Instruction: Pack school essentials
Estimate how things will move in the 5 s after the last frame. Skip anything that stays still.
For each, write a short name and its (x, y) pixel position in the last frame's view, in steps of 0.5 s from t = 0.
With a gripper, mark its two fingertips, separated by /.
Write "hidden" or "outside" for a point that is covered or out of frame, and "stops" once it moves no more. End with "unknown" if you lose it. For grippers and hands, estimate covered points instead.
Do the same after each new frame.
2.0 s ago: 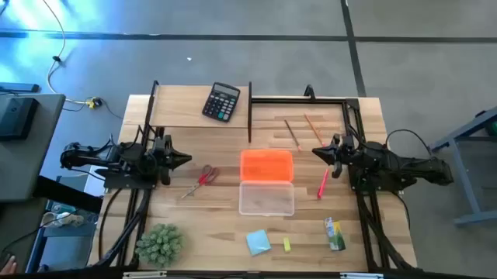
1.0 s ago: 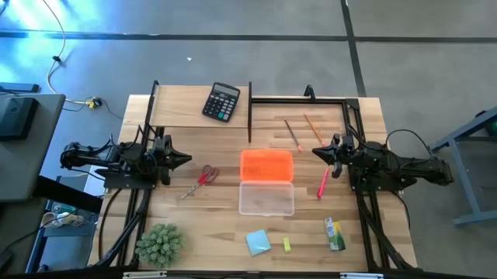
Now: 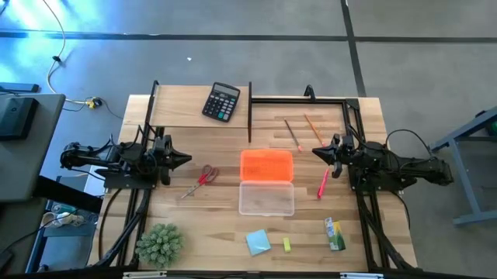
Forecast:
robot's right gripper: (312, 150)/(312, 150) (312, 150)/(312, 150) (312, 150)/(312, 150) (312, 150)/(312, 150) (312, 150)/(312, 150) (312, 150)/(312, 150) (316, 145)/(316, 145) (325, 139)/(325, 139) (325, 145)/(326, 145) (323, 162)/(323, 162) (322, 180)/(323, 180)

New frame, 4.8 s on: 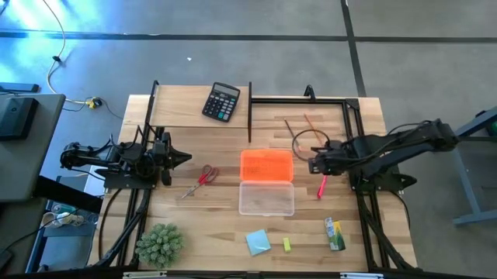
pink pen: (323, 183) hidden hidden hidden hidden hidden hidden hidden (311, 181) (297, 186) (283, 192)
robot's right gripper: (322, 172)/(322, 172) (318, 185)/(325, 185) (317, 189)/(326, 190) (316, 190)/(324, 191) (315, 192)/(323, 194) (317, 194)/(320, 194) (318, 195)/(320, 195) (314, 198)/(317, 198) (306, 195)/(308, 195) (293, 191)/(295, 190) (277, 200)/(278, 197)

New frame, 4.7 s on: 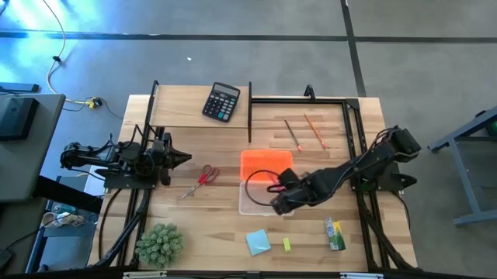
pink pen: (287, 190) (280, 193) (272, 197) (266, 199) stops
robot's left gripper: (191, 157)/(191, 158) (191, 158)/(191, 159) (191, 162)/(191, 163) (191, 161)/(191, 161) (191, 156)/(191, 161) (188, 146)/(187, 152) (201, 153)/(201, 159) (207, 162)/(209, 167) (207, 173)/(211, 177) (212, 176)/(217, 179) (211, 177)/(216, 180)
robot's right gripper: (280, 195)/(282, 193) (275, 202)/(275, 200) (276, 206)/(276, 204) (273, 207)/(276, 201) (268, 202)/(272, 197) (272, 179)/(277, 174) (285, 153)/(291, 149) (297, 152)/(303, 148) (299, 149)/(304, 144) (300, 144)/(305, 139) (300, 144)/(305, 139)

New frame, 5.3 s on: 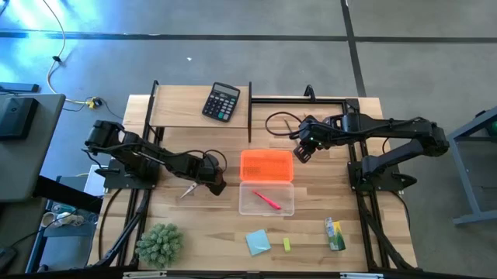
red-handled scissors: (201, 181) (202, 179) (203, 179) (215, 178) (232, 183) (250, 190) (261, 196) (263, 200) (266, 204) stops
robot's left gripper: (210, 176)/(215, 180) (209, 176)/(211, 177) (212, 178)/(212, 178) (228, 176)/(229, 177) (258, 175)/(258, 175) (265, 194)/(265, 195) (270, 204)/(270, 205) (272, 208)/(272, 209) (270, 205)/(269, 208) (271, 202)/(269, 207) (264, 190)/(262, 195)
robot's right gripper: (301, 144)/(305, 139) (301, 144)/(305, 139) (301, 144)/(305, 139) (301, 142)/(306, 137) (302, 130)/(308, 126) (304, 115)/(310, 111) (305, 114)/(311, 111) (305, 114)/(311, 111) (306, 115)/(312, 111) (306, 115)/(312, 111) (300, 139)/(305, 134)

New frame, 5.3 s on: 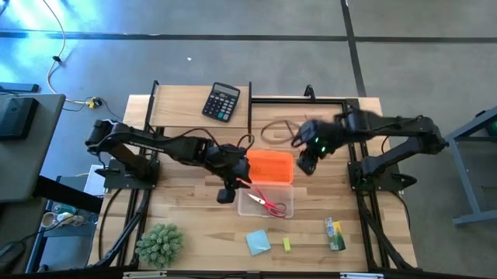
robot's left gripper: (250, 184)/(249, 188) (243, 195)/(242, 199) (244, 197)/(244, 200) (245, 198)/(245, 201) (245, 199)/(245, 203) (243, 202)/(243, 206) (244, 202)/(243, 206) (243, 203)/(243, 207) (243, 199)/(243, 202) (235, 181)/(235, 184) (229, 160)/(230, 164)
robot's right gripper: (297, 163)/(301, 158) (281, 202)/(283, 196) (278, 209)/(280, 202) (278, 212)/(280, 205) (279, 213)/(282, 206) (279, 211)/(281, 204) (281, 214)/(283, 207) (281, 208)/(283, 201) (278, 197)/(282, 190) (288, 163)/(294, 158) (312, 130)/(318, 126)

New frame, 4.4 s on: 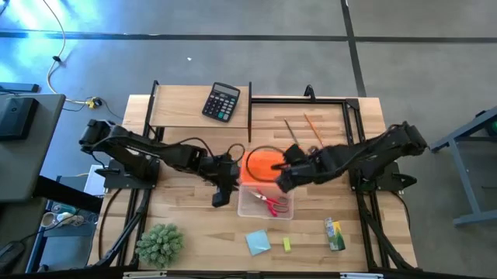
robot's left gripper: (238, 185)/(238, 189) (230, 163)/(231, 167) (230, 151)/(231, 154) (229, 142)/(230, 145) stops
robot's right gripper: (285, 169)/(290, 165) (307, 136)/(313, 132) (321, 119)/(331, 114) (302, 138)/(310, 134) (298, 147)/(305, 142) (295, 149)/(303, 145) (296, 151)/(303, 148) (298, 151)/(302, 149) (300, 150)/(301, 150) (302, 148)/(302, 148) (299, 144)/(300, 144)

